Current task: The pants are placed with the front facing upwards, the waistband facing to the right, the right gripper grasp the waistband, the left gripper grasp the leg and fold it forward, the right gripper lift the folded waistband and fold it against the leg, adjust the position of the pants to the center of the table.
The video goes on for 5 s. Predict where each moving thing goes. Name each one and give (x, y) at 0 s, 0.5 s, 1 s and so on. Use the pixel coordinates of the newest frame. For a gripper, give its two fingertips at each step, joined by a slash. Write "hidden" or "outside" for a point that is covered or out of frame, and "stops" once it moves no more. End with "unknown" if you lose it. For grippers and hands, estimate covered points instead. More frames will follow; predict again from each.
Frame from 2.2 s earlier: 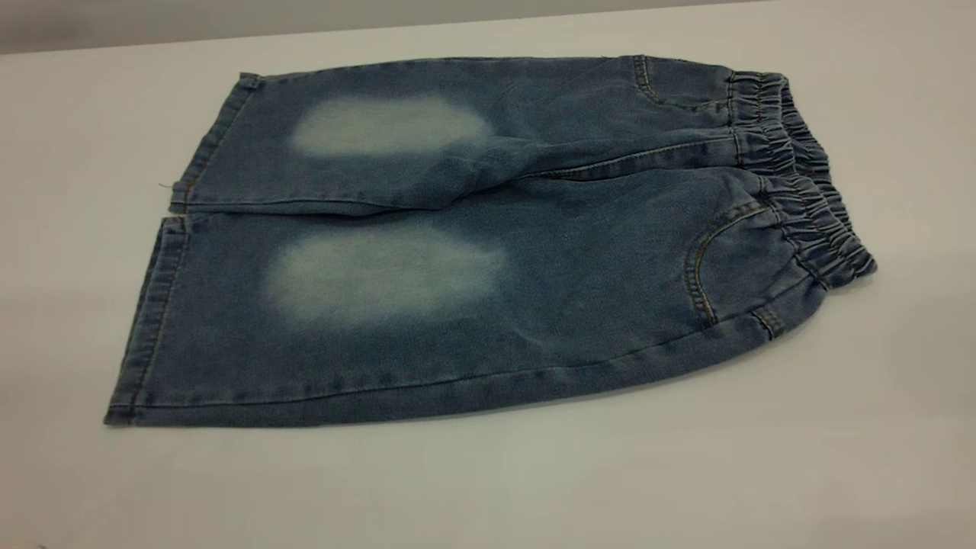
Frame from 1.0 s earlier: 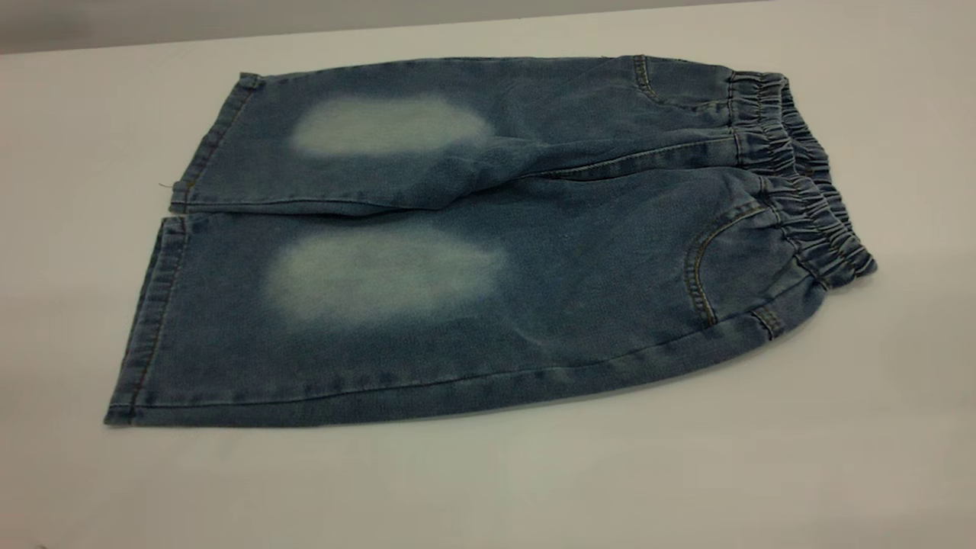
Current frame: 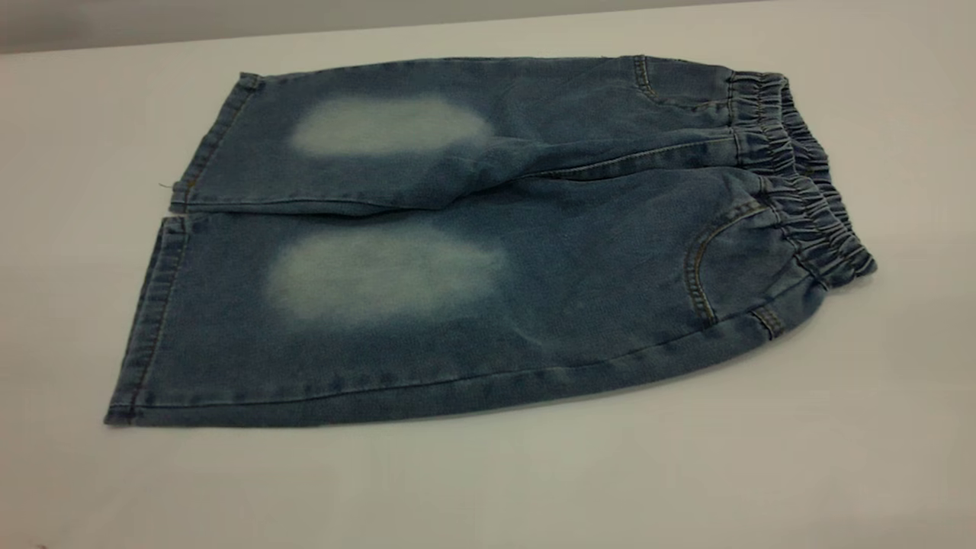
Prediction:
robot's right gripper: outside outside outside outside (909, 16)/(973, 36) (916, 49)/(951, 93) (892, 164)/(926, 202) (872, 219)/(904, 259) (861, 216)/(891, 258) (861, 216)/(891, 256) (837, 230)/(869, 267)

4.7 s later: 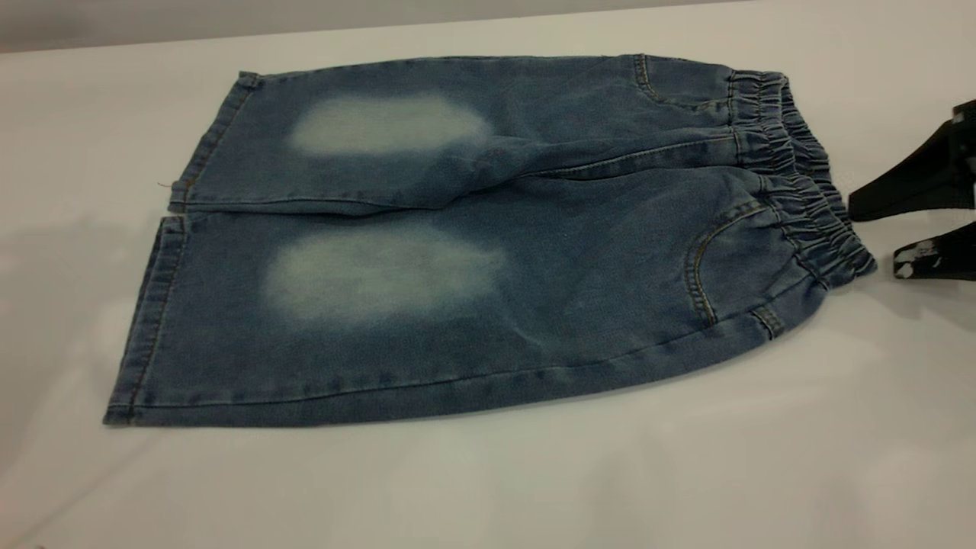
robot's left gripper: outside outside outside outside outside outside outside outside outside outside/(37, 47) (16, 206)/(78, 210)
robot's right gripper: (855, 217)/(885, 257) (842, 236)/(876, 271) (829, 230)/(862, 266) (809, 246)/(847, 279) (825, 258)/(865, 288) (798, 241)/(832, 276) (786, 205)/(815, 244) (800, 224)/(819, 247) (808, 238)/(811, 240) stops

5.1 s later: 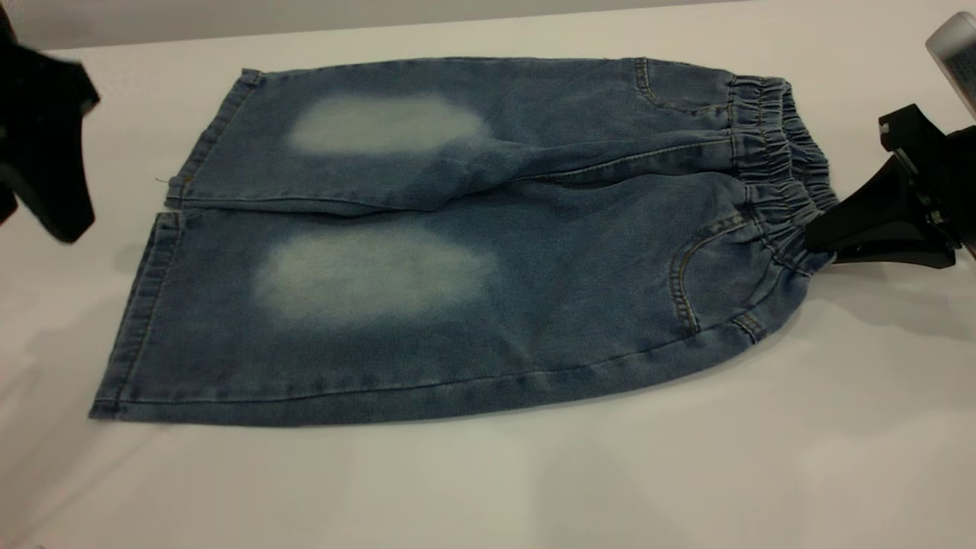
robot's left gripper: (8, 218)/(68, 227) (47, 291)/(102, 302) (67, 325)/(118, 340) (110, 363)/(157, 380) (118, 377)/(164, 395) (120, 392)/(164, 410) (135, 401)/(147, 406) (91, 431)/(104, 437) (80, 416)/(127, 438) (87, 394)/(132, 420) (105, 391)/(147, 412)

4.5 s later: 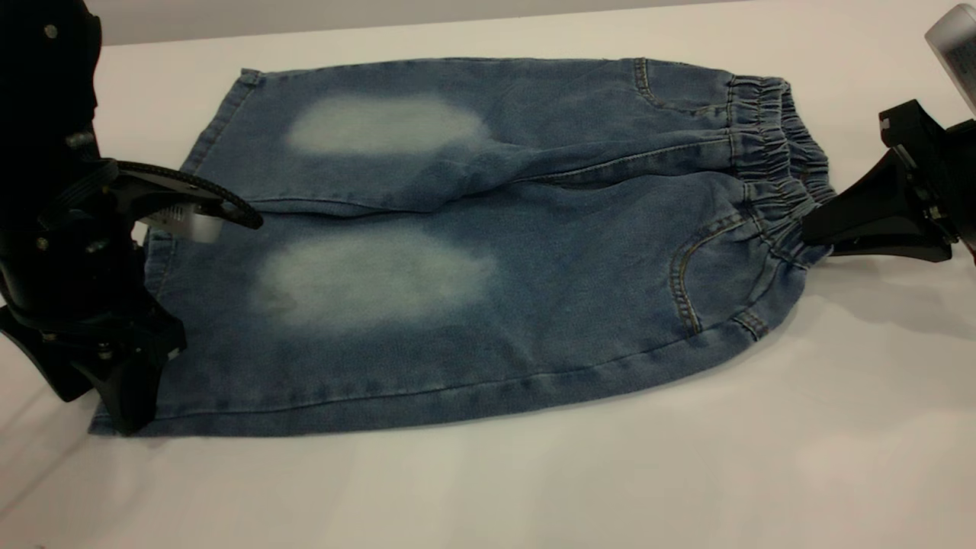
blue denim pants: (465, 241) (467, 240) (469, 239) (475, 232) (488, 203) (484, 174) (499, 143) (528, 102) (561, 79) (581, 64) (577, 62)
robot's left gripper: (87, 394)/(132, 420) (107, 391)/(147, 411) (140, 395)/(147, 398) (178, 344)/(183, 346) (187, 188)/(193, 189) (211, 160)/(216, 161) (256, 93)/(262, 93) outside outside outside outside
robot's right gripper: (806, 238)/(808, 241) (805, 237)/(807, 240) (804, 236)/(806, 239) (794, 214)/(796, 217) (788, 193)/(790, 196) (801, 107)/(803, 111) (801, 67)/(803, 70) (823, 13)/(825, 17) (873, 2)/(874, 6) (871, 1)/(873, 5) outside

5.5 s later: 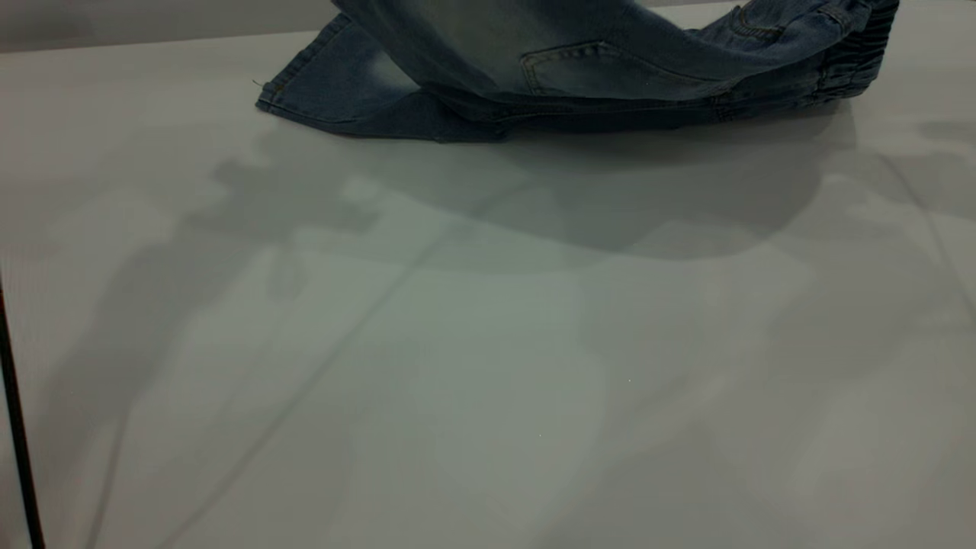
robot's right gripper: outside outside (845, 11)/(847, 15) (842, 8)/(844, 11) (845, 8)/(847, 12) (846, 9)/(849, 14) outside/(855, 29) outside/(869, 35) outside/(911, 18) outside/(920, 5) outside/(919, 5)

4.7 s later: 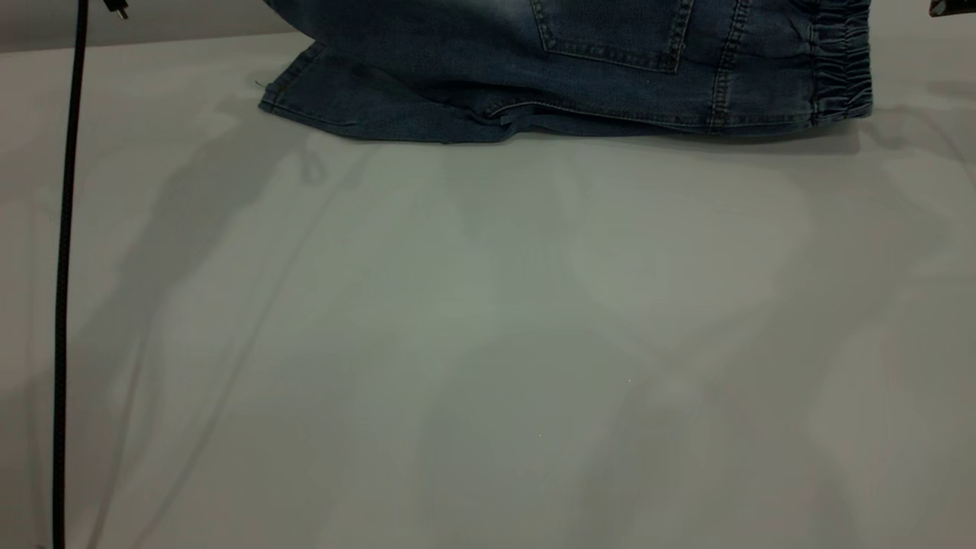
robot's right gripper: outside/(920, 5) outside/(919, 5) outside/(919, 5) outside/(914, 4) (871, 13)/(905, 62) (842, 79)/(872, 128) (839, 72)/(869, 120) (827, 75)/(857, 124) (820, 72)/(846, 121) (813, 65)/(831, 112) (820, 88)/(822, 93)

